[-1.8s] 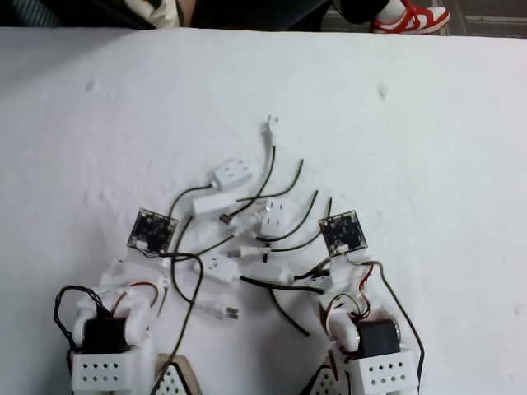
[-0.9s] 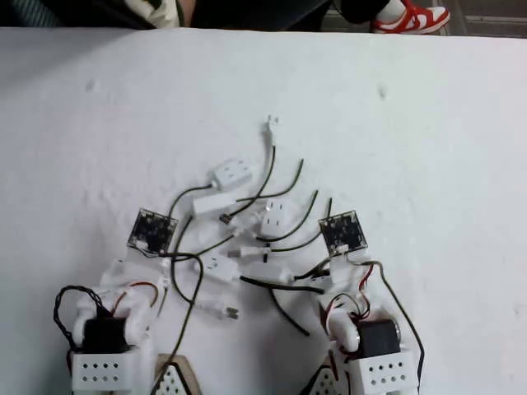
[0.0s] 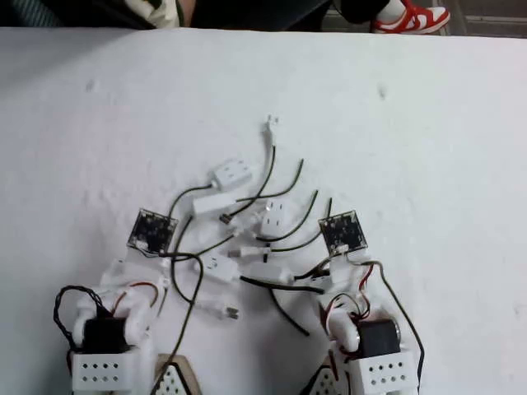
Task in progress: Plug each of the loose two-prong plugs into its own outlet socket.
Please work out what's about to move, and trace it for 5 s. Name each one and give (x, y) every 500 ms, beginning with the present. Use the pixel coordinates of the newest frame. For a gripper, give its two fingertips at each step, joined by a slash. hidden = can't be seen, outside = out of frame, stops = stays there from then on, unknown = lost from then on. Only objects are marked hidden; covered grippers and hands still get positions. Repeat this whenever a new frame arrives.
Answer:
white outlet socket with black cord: (267, 272) (267, 272) (270, 274) (283, 281) (283, 281) (283, 281) (283, 281) (283, 281) (284, 264) (282, 250) (281, 249)
white two-prong plug with black cord: (249, 252) (249, 252) (249, 252) (249, 252) (249, 252) (249, 252) hidden hidden hidden (236, 232) (236, 232)
white two-prong plug with black cord: (252, 221) (252, 221) (252, 221) (252, 221) (252, 221) (252, 221) (252, 221) (252, 221) hidden (245, 207) (245, 207)
left gripper: (153, 270)/(163, 275) (121, 242)/(135, 250) (96, 220)/(113, 230) (99, 221)/(114, 231) (125, 218)/(140, 230) (161, 217)/(174, 231) (197, 240)/(200, 259) (209, 249)/(210, 277) (219, 245)/(221, 272) (203, 227)/(211, 249) (192, 223)/(202, 245)
right gripper: (315, 275)/(324, 272) (336, 261)/(345, 258) (351, 247)/(362, 244) (336, 235)/(348, 229) (337, 233)/(348, 228) (362, 233)/(374, 231) (415, 240)/(426, 240) (417, 242)/(429, 242) (417, 242)/(429, 242) (417, 242)/(429, 242) (408, 244)/(420, 243)

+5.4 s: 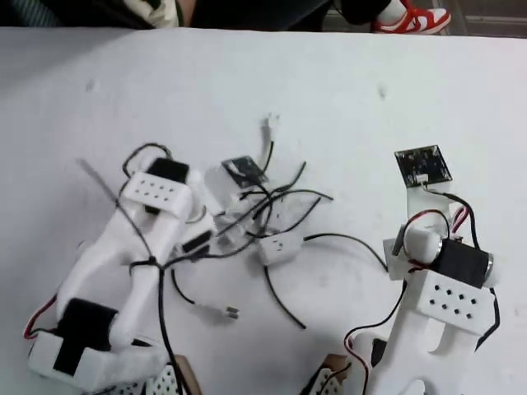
left gripper: (194, 229)/(203, 253) (177, 227)/(192, 249) (170, 229)/(187, 255) (162, 232)/(183, 262) (175, 233)/(190, 258) (192, 232)/(206, 256) (145, 222)/(161, 243) (85, 240)/(106, 251) (47, 263)/(72, 264) (45, 274)/(69, 271) (47, 278)/(71, 274)
right gripper: (397, 247)/(408, 244) (396, 247)/(408, 244) (396, 247)/(407, 244) (395, 247)/(407, 244) (395, 247)/(407, 244) (395, 247)/(407, 244) (370, 249)/(380, 243) (293, 277)/(298, 262) (226, 305)/(227, 283) (209, 317)/(212, 294) (214, 304)/(219, 290)

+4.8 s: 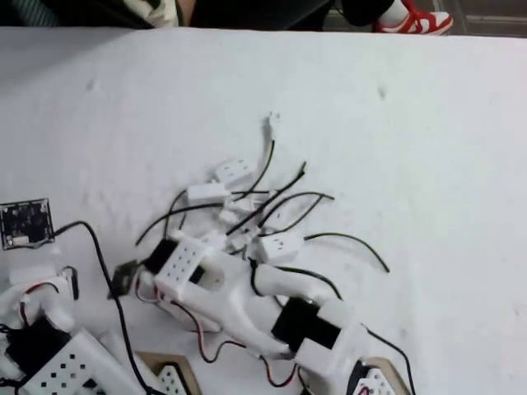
left gripper: (46, 278)/(71, 275) (48, 276)/(72, 273) (72, 267)/(95, 268) (82, 268)/(105, 271) (91, 270)/(114, 274) (100, 272)/(123, 276) stops
right gripper: (210, 316)/(213, 301) (222, 281)/(229, 268) (319, 239)/(333, 232) (321, 250)/(334, 242) (322, 261)/(335, 253) (323, 272)/(336, 263) (326, 279)/(339, 271) (320, 266)/(334, 259) (288, 247)/(302, 240) (242, 232)/(256, 224) (208, 225)/(223, 215)

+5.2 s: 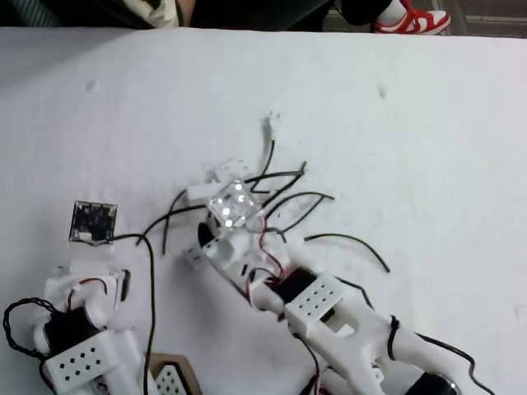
white outlet socket with black cord: (205, 249) (206, 249) (209, 249) (212, 250) hidden hidden hidden (219, 265) stops
right gripper: (202, 225)/(217, 216) (196, 235)/(211, 226) (197, 239)/(212, 230) (198, 243)/(214, 234) (200, 256)/(212, 245) (204, 268)/(216, 256) (206, 265)/(218, 254) (207, 263)/(220, 252) (209, 262)/(222, 251) (210, 261)/(223, 251) (214, 258)/(228, 248)

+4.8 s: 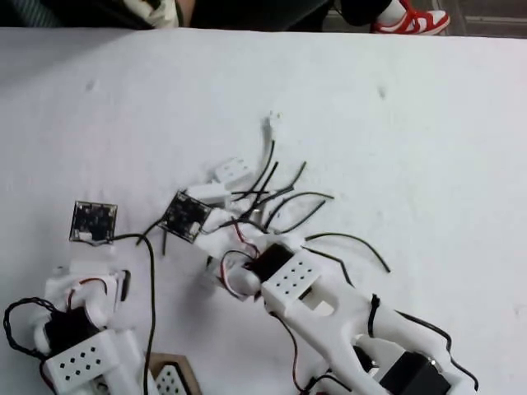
white outlet socket with black cord: (221, 265) hidden (276, 146) (302, 136) (316, 132) hidden (317, 140) stops
right gripper: (211, 263)/(224, 252) (220, 252)/(233, 242) (257, 174)/(271, 166) (300, 124)/(317, 119) (306, 136)/(325, 131) (288, 163)/(311, 156) (264, 204)/(290, 193) (251, 240)/(276, 226) (252, 252)/(274, 239) (251, 246)/(270, 237) (249, 239)/(267, 235)

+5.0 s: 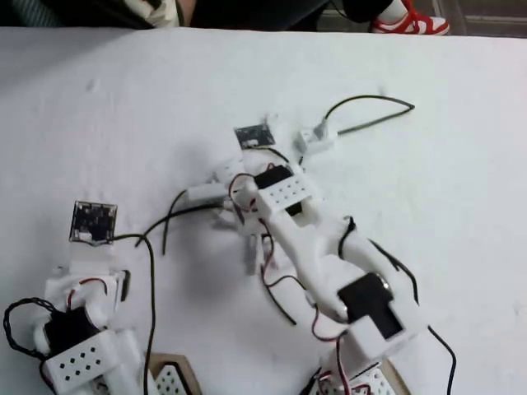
white two-prong plug with black cord: (255, 256) (244, 236) (236, 221) hidden hidden hidden (221, 211) hidden hidden hidden hidden
right gripper: (249, 239)/(267, 235) (239, 226)/(257, 219) (231, 217)/(249, 208) (231, 222)/(248, 213) (231, 227)/(247, 217) (232, 232)/(247, 222) (233, 235)/(248, 225) (234, 235)/(249, 225) (235, 235)/(249, 225) (229, 223)/(243, 214) (268, 217)/(282, 209)

